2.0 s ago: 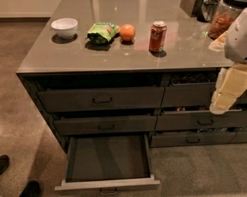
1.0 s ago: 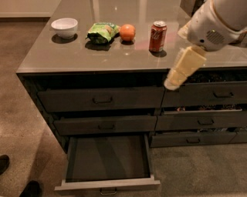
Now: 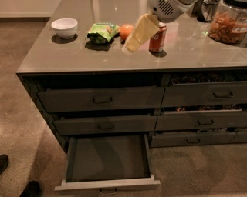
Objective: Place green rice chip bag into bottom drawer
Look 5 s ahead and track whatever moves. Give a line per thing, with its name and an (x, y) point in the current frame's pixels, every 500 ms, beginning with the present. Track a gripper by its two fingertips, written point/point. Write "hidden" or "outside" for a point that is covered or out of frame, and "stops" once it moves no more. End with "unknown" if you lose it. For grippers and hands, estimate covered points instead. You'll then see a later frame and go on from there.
robot gripper: (126, 51)/(151, 5) (122, 48)/(149, 6) (118, 40)/(146, 4) (115, 32)/(141, 2) (112, 31)/(138, 1) (110, 30)/(135, 0) (108, 32)/(128, 1) (104, 37)/(123, 3) (99, 41)/(118, 4) (95, 43)/(113, 4) (93, 45)/(108, 7)

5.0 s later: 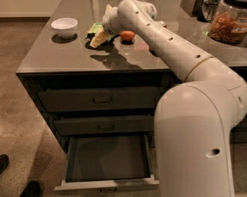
green rice chip bag: (103, 33) (103, 33) (103, 33) (102, 31) (104, 28) (106, 23) (109, 19) (109, 15) (109, 11) (109, 9) (108, 12)
orange fruit: (127, 33) (127, 33) (127, 33) (127, 33) (130, 33) (133, 34) (136, 34) (135, 37) (135, 41) (135, 42) (139, 41)
robot gripper: (93, 45)/(108, 7) (94, 43)/(107, 10) (95, 36)/(101, 18) (96, 33)/(99, 22) (98, 27)/(101, 19) (101, 20)/(104, 13) (104, 13)/(107, 6) (111, 8)/(112, 4) (119, 3)/(118, 2) (123, 1)/(122, 0) (120, 2)/(119, 0)

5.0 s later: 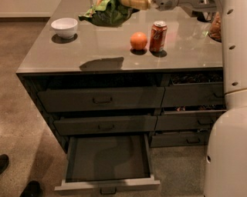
green rice chip bag: (108, 12) (105, 10) (98, 13) (97, 33) (101, 66) (108, 95) (110, 117) (108, 128) (106, 138) (98, 157) (93, 173)
orange fruit: (139, 41) (134, 42) (134, 42) (138, 41) hidden (137, 41) stops
robot gripper: (120, 2)/(119, 0) (122, 0)/(121, 0) (117, 1)/(115, 0) (113, 22)/(110, 13) (115, 57)/(112, 45) (120, 89)/(118, 79) (120, 112)/(119, 104) (118, 124)/(116, 115) (115, 135)/(114, 127) (106, 155)/(105, 148) (98, 171)/(98, 164)

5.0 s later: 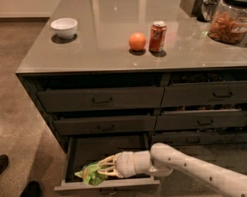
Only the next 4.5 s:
green rice chip bag: (93, 173) (90, 175) (90, 173) (90, 169) (89, 162) (90, 155) (94, 152) (97, 154) stops
robot gripper: (98, 171)/(98, 164) (93, 171)/(93, 165) (91, 169)/(92, 164) (91, 166)/(92, 160) (89, 158)/(90, 153) (89, 151)/(89, 147) (92, 149)/(92, 145) (95, 149)/(95, 147) (96, 151)/(95, 148) (95, 152)/(95, 148)

